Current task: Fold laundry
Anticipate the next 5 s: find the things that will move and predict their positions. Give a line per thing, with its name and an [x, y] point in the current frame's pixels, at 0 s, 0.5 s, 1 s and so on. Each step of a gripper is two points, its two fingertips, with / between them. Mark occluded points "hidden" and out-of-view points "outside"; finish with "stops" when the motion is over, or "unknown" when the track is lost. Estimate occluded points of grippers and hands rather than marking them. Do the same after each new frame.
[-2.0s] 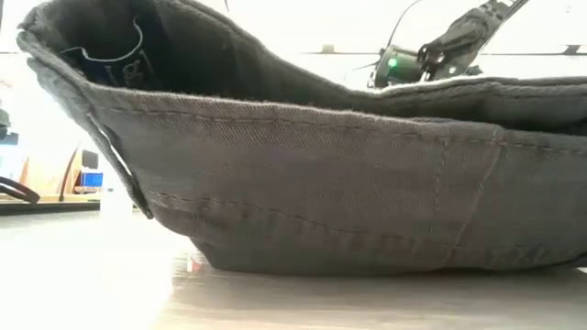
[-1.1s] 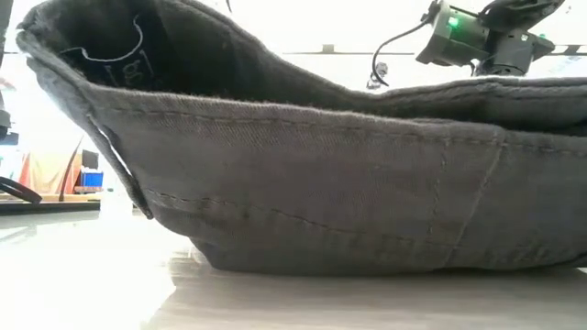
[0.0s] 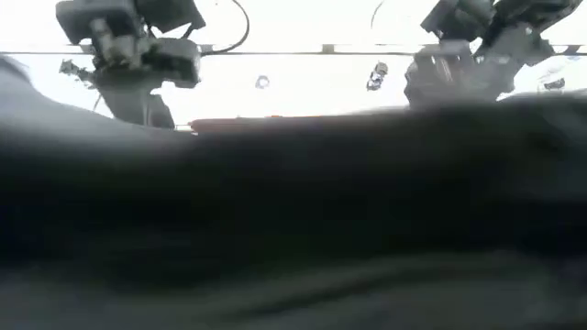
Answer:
dark gray cargo shorts: [293, 215] [293, 165] [293, 165] [293, 165] [293, 165] [266, 188] [243, 197] stops
robot's left gripper: [135, 148]/[134, 147] [136, 159]/[135, 152] [193, 177]/[200, 169] [203, 217]/[212, 212] [198, 138]/[198, 138] [114, 107]/[114, 107] [21, 179]/[23, 180] [87, 126]/[90, 129] [97, 47]/[58, 14] outside outside
robot's right gripper: [420, 171]/[421, 172] [401, 178]/[412, 193] [399, 176]/[415, 188] [399, 178]/[415, 190] [402, 181]/[417, 191] [406, 181]/[419, 191] [393, 174]/[406, 184] [391, 115]/[383, 130] [416, 93]/[386, 101] [439, 143]/[386, 142] [439, 164]/[399, 173]

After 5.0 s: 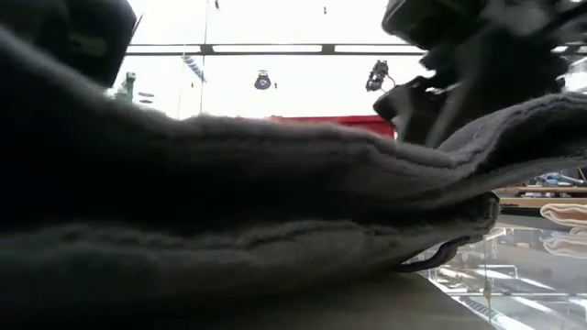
dark gray cargo shorts: [243, 197] [259, 194] [269, 160] [246, 127] [194, 109] [160, 96] [165, 87] [160, 84] [160, 86] [163, 92] [181, 116]
robot's left gripper: outside [167, 237]/[156, 242] [253, 145]/[251, 145] [277, 72]/[276, 70] outside outside outside outside outside outside outside
robot's right gripper: [439, 164]/[399, 173] [430, 203]/[410, 197] [452, 176]/[442, 173] [424, 149]/[421, 158] [408, 81]/[408, 102] [363, 24]/[361, 61] [364, 26]/[357, 59] outside outside/[345, 25] outside outside

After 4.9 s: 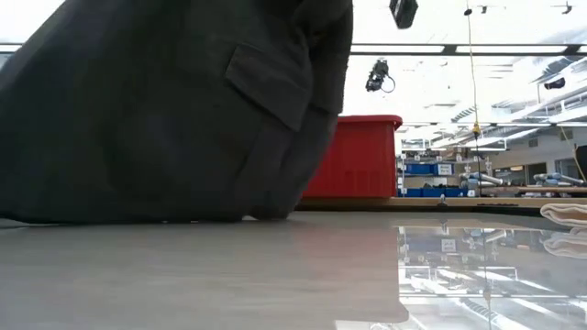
dark gray cargo shorts: [179, 115] [193, 128] [222, 184] [237, 212] [239, 213] [238, 213] [206, 212] [197, 204] stops
robot's left gripper: outside outside [242, 129]/[248, 127] [254, 132]/[265, 122] [269, 97]/[279, 81] [270, 138]/[274, 127] [230, 204]/[233, 199] [241, 116]/[242, 106] [197, 117]/[196, 108] [185, 129]/[182, 123] [129, 121]/[124, 113]
robot's right gripper: outside outside [367, 138]/[370, 142] [363, 161]/[376, 169] [380, 150]/[390, 158] [384, 201]/[393, 204] [405, 185]/[419, 196] [368, 117]/[366, 126] [367, 180]/[360, 182] [377, 216]/[367, 214] [371, 166]/[369, 168]

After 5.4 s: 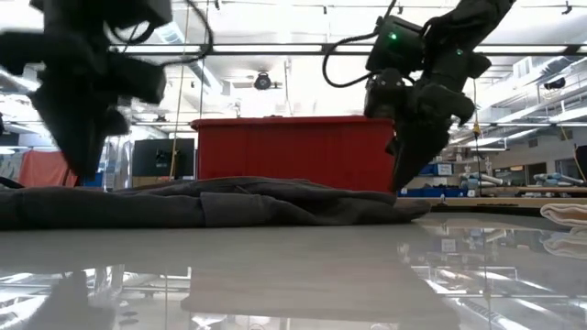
dark gray cargo shorts: [202, 204] [202, 204] [202, 204] [202, 204] [202, 204] [202, 204] [200, 191] [198, 167] [202, 185] [206, 204] [220, 204]
robot's left gripper: [88, 181]/[80, 177] [84, 200]/[68, 190] [73, 182]/[55, 175] [69, 217]/[55, 219] [69, 211]/[68, 211] [68, 211]/[68, 211] [79, 186]/[79, 186] [194, 67]/[195, 66] [206, 154]/[207, 151] [219, 104]/[228, 87] [197, 134]/[204, 124]
robot's right gripper: [398, 190]/[395, 192] [400, 192]/[394, 198] [396, 180]/[393, 187] [397, 180]/[396, 187] [399, 166]/[390, 169] [383, 195]/[380, 196] [379, 166]/[379, 166] [377, 129]/[377, 129] [409, 174]/[409, 173] [365, 190]/[365, 190] [398, 223]/[398, 223]

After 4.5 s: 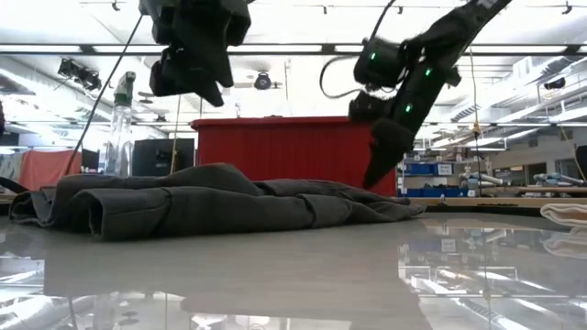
dark gray cargo shorts: [206, 204] [220, 204] [225, 204] [231, 204] [231, 206] [225, 210] [214, 211] [173, 216] [160, 218] [160, 217] [203, 222]
robot's left gripper: [219, 104]/[228, 87] [197, 134]/[204, 124] [174, 159]/[180, 149] [147, 193]/[148, 186] [107, 210]/[103, 191] [209, 130]/[201, 117] [212, 214]/[211, 206] [173, 182]/[173, 166] [250, 177]/[253, 165] [262, 211]/[269, 196] [256, 204]/[261, 193]
robot's right gripper: [365, 190]/[365, 190] [398, 223]/[398, 223] [424, 216]/[424, 216] [372, 155]/[372, 156] [330, 220]/[330, 220] [351, 151]/[356, 156] [477, 210]/[483, 211] [383, 205]/[385, 205] [368, 183]/[396, 194] [338, 203]/[385, 222] [348, 221]/[352, 223]

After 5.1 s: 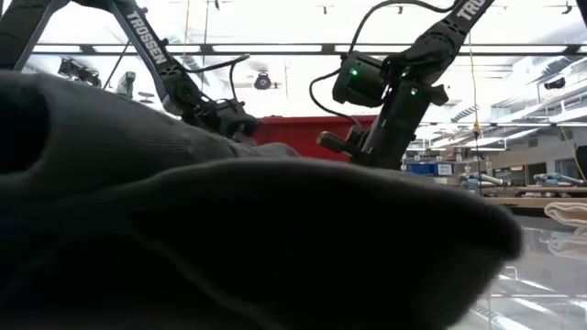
dark gray cargo shorts: [225, 225] [290, 198] [323, 174] [300, 140] [286, 107] [269, 124] [264, 148] [261, 171] [248, 194] stops
robot's left gripper: [251, 198]/[256, 187] [244, 162]/[249, 138] [287, 129]/[281, 97] [287, 48]/[286, 45] outside [193, 76]/[191, 69] [249, 99]/[249, 95] [250, 148]/[252, 147] [237, 178]/[240, 177] [239, 136]/[251, 127] [278, 171]/[286, 163]
robot's right gripper: [349, 216]/[352, 217] [341, 110]/[343, 111] [345, 47]/[346, 49] [355, 44]/[357, 45] outside [337, 68]/[338, 72] [341, 116]/[343, 118] [330, 135]/[336, 138] [339, 148]/[356, 156] [342, 152]/[360, 163] [340, 144]/[359, 155]

